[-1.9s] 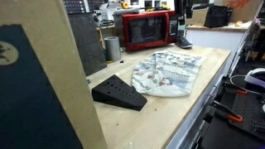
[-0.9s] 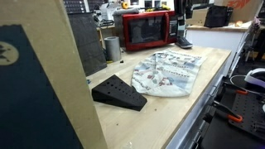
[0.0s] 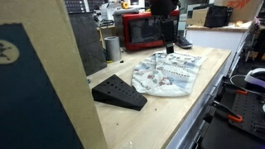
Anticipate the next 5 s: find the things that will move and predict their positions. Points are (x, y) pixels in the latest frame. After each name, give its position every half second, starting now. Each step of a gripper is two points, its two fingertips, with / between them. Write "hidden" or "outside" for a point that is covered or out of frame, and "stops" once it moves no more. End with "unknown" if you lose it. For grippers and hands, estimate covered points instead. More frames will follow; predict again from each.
white patterned towel: (167, 74) (167, 74) (167, 74) (167, 74) (168, 72) (169, 70) (170, 68) (171, 67) (173, 65) (174, 63) (175, 61)
gripper: (165, 45)/(170, 53) (160, 67)/(171, 78) (155, 79)/(168, 91) (152, 89)/(163, 100) (152, 90)/(156, 94) (156, 76)/(157, 76) (164, 59)/(164, 60) (170, 54)/(170, 55) (174, 50)/(174, 50) (180, 49)/(180, 49) (187, 47)/(187, 48)

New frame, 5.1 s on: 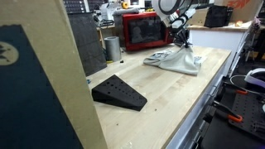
white patterned towel: (176, 61) (179, 59) stops
gripper: (188, 47)/(187, 47) (194, 44)/(194, 44) (198, 44)/(197, 45) (186, 38)/(180, 43) (168, 36)/(159, 45) (168, 45)/(162, 54) (168, 46)/(161, 55) (167, 49)/(160, 58) (169, 52)/(161, 59) (168, 54)/(158, 59) (166, 52)/(156, 57)

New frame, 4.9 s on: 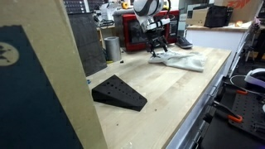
gripper: (166, 52)/(156, 57) (167, 55)/(157, 61) (168, 53)/(159, 59) (169, 53)/(161, 59) (167, 56)/(164, 58) (161, 56)/(160, 56) (158, 53)/(157, 54) (161, 51)/(160, 51) (163, 48)/(162, 48) (162, 45)/(158, 49) (161, 39)/(154, 44)

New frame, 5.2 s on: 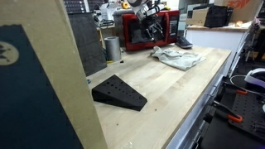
gripper: (162, 38)/(156, 43) (167, 42)/(162, 48) (169, 45)/(165, 52) (170, 45)/(166, 51) (169, 48)/(166, 52) (168, 50)/(168, 50) (169, 48)/(169, 49) (168, 46)/(167, 46) (163, 46)/(163, 46) (163, 40)/(163, 41) (164, 37)/(163, 40)

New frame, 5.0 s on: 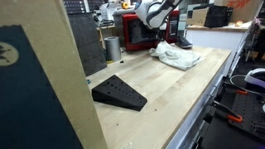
gripper: (164, 37)/(163, 40) (163, 33)/(160, 40) (171, 35)/(169, 42) (180, 37)/(178, 41) (187, 41)/(186, 45) (192, 46)/(192, 51) (196, 49)/(197, 54) (197, 53)/(198, 58) (199, 57)/(199, 60) (198, 57)/(198, 57) (200, 52)/(200, 52)

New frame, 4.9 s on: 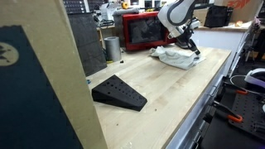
gripper: (198, 54)/(198, 54) (203, 47)/(203, 47) (201, 44)/(203, 45) (193, 44)/(198, 48) (187, 50)/(194, 56) (187, 52)/(194, 59) (186, 58)/(192, 68) (186, 63)/(188, 74) (183, 59)/(183, 70) (182, 62)/(181, 67) (181, 64)/(181, 64)

